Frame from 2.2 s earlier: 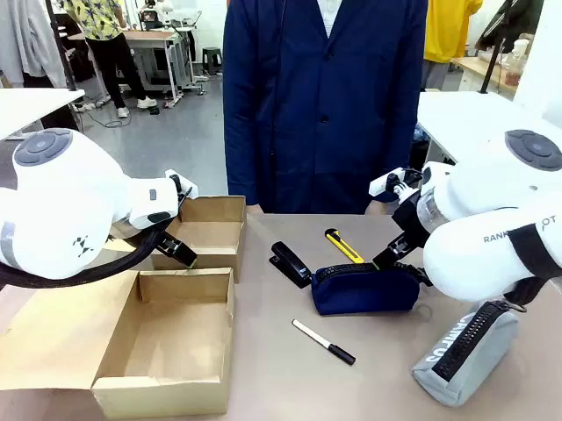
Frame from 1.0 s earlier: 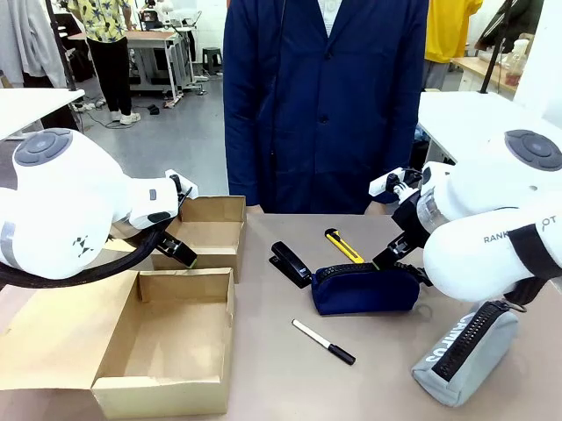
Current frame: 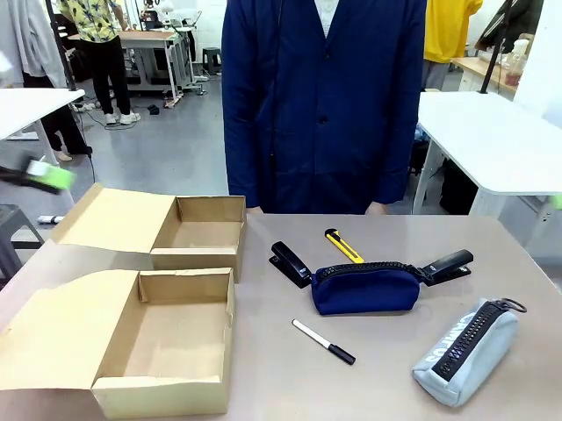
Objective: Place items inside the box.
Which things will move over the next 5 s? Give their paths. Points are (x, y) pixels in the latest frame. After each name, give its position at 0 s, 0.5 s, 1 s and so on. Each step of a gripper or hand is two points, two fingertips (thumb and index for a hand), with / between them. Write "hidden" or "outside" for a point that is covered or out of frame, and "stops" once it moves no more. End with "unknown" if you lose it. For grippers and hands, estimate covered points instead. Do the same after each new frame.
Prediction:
black stapler: (446, 268) (446, 268) (446, 268) (446, 268) (429, 253) (400, 230) (371, 207) (300, 199) (200, 201) (192, 232) (193, 232)
hand on the left: (262, 220)/(255, 231) (261, 220)/(254, 231) (260, 220)/(253, 231) (258, 221)/(251, 231) (268, 212)/(263, 224) (288, 197)/(285, 211) (308, 182)/(307, 199) (278, 187)/(268, 202) (213, 204)/(188, 215) (220, 210)/(207, 220) (253, 178)/(251, 186)
hand on the right: (366, 218)/(373, 229) (366, 218)/(373, 229) (365, 218)/(372, 229) (364, 205)/(365, 214) (363, 196)/(361, 206) (363, 198)/(362, 209) (363, 199)/(363, 211) (350, 195)/(350, 207) (330, 188)/(328, 198) (359, 217)/(365, 228) (345, 217)/(351, 227)
robot's left gripper: (56, 186)/(52, 192) outside outside outside stops
robot's right gripper: outside outside outside outside (558, 238)/(544, 229) outside outside outside (548, 284)/(559, 284) (487, 309)/(524, 337) (446, 321)/(489, 357)

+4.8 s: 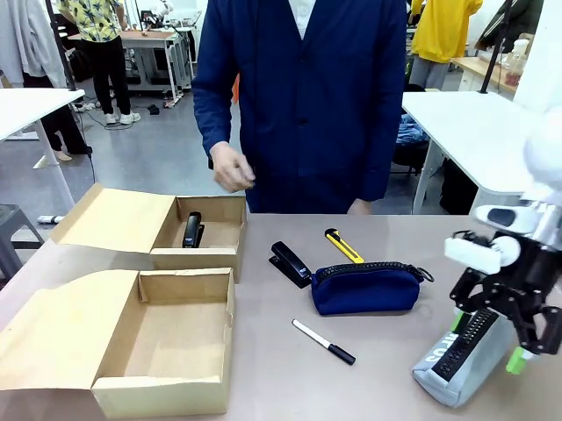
white pen with black cap: (324, 342) (324, 342) (324, 342) (324, 342) (324, 342) (324, 342) (323, 337) (317, 315) (313, 301) hidden hidden
grey pencil case: (466, 352) (466, 352) (466, 357) (467, 362) (466, 363) (473, 362) (494, 353) hidden hidden hidden (457, 220)
hand on the left: (253, 178)/(251, 186) outside outside outside outside (296, 205)/(299, 219) (324, 307)/(339, 319) (327, 307)/(345, 324) (305, 291)/(318, 308) (244, 250)/(242, 259) (225, 214)/(216, 219)
hand on the right: (348, 217)/(354, 227) (341, 217)/(348, 227) (351, 216)/(357, 226) (355, 220)/(361, 230) (355, 218)/(362, 228) (367, 217)/(373, 227) (373, 214)/(378, 224) (373, 212)/(378, 222) (374, 213)/(379, 223) (377, 218)/(383, 228) (379, 221)/(385, 231)
robot's right gripper: (458, 334)/(508, 370) (440, 304)/(474, 340) (444, 319)/(475, 353) (455, 344)/(475, 364) (459, 354)/(473, 368) (466, 362)/(470, 366) (490, 329)/(492, 332) outside outside outside (395, 206)/(392, 202)

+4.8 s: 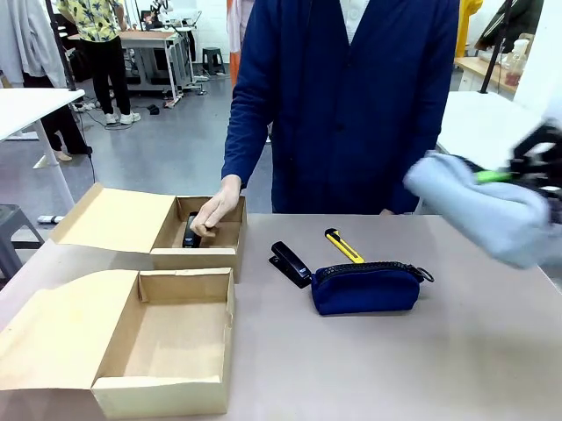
grey pencil case: (481, 209) (421, 237) (341, 265) (223, 289) (179, 299) (180, 313) (165, 324) (170, 332) (174, 336) stops
hand on the left: (207, 225)/(197, 230) (251, 197)/(246, 203) (278, 182)/(276, 192) (252, 209)/(247, 219) outside outside outside outside (338, 215)/(334, 230) (334, 227)/(334, 241) outside
robot's right gripper: (470, 187)/(468, 181) (355, 250)/(351, 246) (335, 242)/(331, 238) (201, 266)/(195, 263) (176, 274)/(171, 271) (178, 288)/(172, 286) (160, 299)/(155, 297) (183, 312)/(146, 301) (177, 312)/(143, 302) (184, 305)/(134, 289) (186, 331)/(130, 322)

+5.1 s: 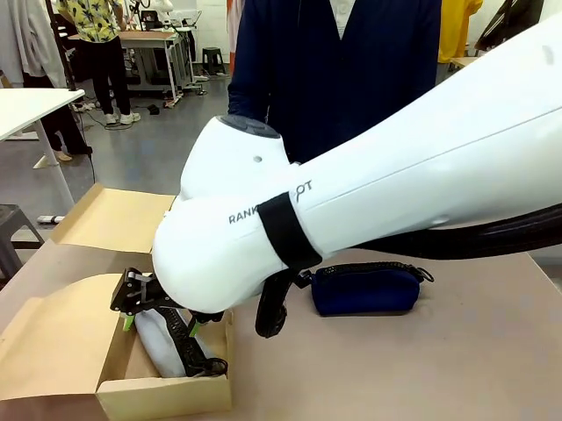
navy blue pencil case: (366, 289) (366, 289) (366, 289) (366, 289) (366, 289) (366, 289) (366, 289) (366, 289) (366, 289) (366, 289) (369, 260)
hand on the left: outside outside (247, 184)/(232, 192) outside outside outside outside outside (266, 217)/(260, 228) (265, 215)/(260, 225) (280, 210)/(274, 217)
hand on the right: outside outside outside outside outside (360, 215)/(366, 225) (357, 213)/(363, 223) (353, 212)/(359, 220) (353, 208)/(354, 218) (354, 239)/(353, 261) (364, 241)/(374, 256)
robot's right gripper: (187, 333)/(129, 325) (197, 322)/(139, 315) (283, 281)/(229, 258) (456, 250)/(434, 196) outside outside outside outside outside (533, 276)/(522, 232) outside

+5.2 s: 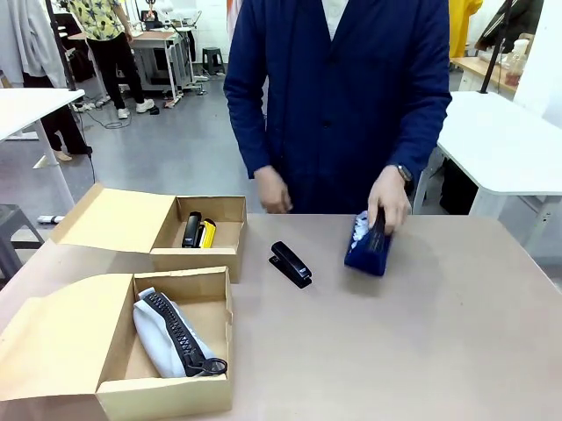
navy blue pencil case: (371, 240) (316, 198) (264, 185) (218, 216) (219, 225) (219, 232) stops
hand on the left: (291, 207)/(284, 213) (277, 175)/(270, 186) (258, 169)/(245, 181) (229, 203)/(202, 209) (228, 220)/(202, 229) (228, 227)/(205, 236) (232, 219)/(216, 228) (239, 210)/(230, 220) outside outside outside
hand on the right: (371, 226)/(387, 233) (350, 197)/(355, 206) (347, 188)/(347, 198) (371, 211)/(376, 221) outside outside outside outside outside outside outside
robot's right gripper: outside (507, 243)/(497, 206) (462, 255)/(443, 223) (370, 279)/(339, 267) (350, 289)/(317, 283) (351, 273)/(317, 271) (321, 260)/(288, 269) (313, 257)/(281, 268) (295, 267)/(276, 274) (293, 275)/(279, 280) (291, 275)/(279, 279)

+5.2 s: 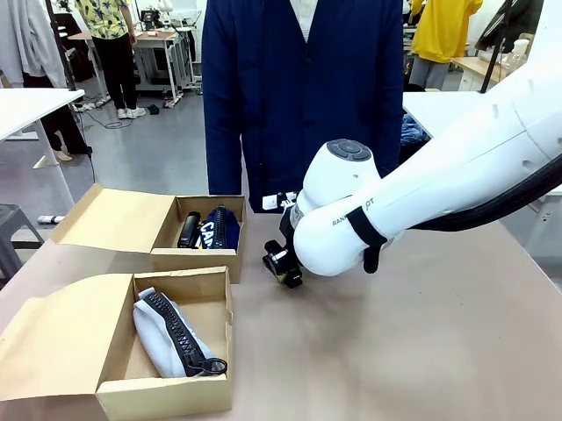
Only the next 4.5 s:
black stapler: (284, 264) (340, 255) (396, 245) (420, 238) (346, 242) (380, 240) (448, 231) (434, 233) (420, 236) (336, 245)
hand on the left: outside outside outside (152, 158)/(154, 176) (183, 142)/(179, 157) (237, 184)/(222, 186) (245, 200)/(234, 203) (251, 206)/(242, 211) (257, 211)/(250, 219) outside
hand on the right: outside outside outside (118, 199)/(103, 239) (163, 176)/(148, 211) (223, 213)/(232, 228) (246, 226)/(255, 236) (289, 219)/(296, 229) (332, 213)/(337, 223) outside
robot's right gripper: (293, 271)/(280, 276) (364, 268)/(347, 267) (449, 245)/(432, 235) (439, 246)/(421, 236) (312, 272)/(293, 267) (401, 249)/(383, 240) (471, 237)/(453, 224) (435, 245)/(417, 234) (396, 248)/(377, 240) (377, 249)/(359, 240)

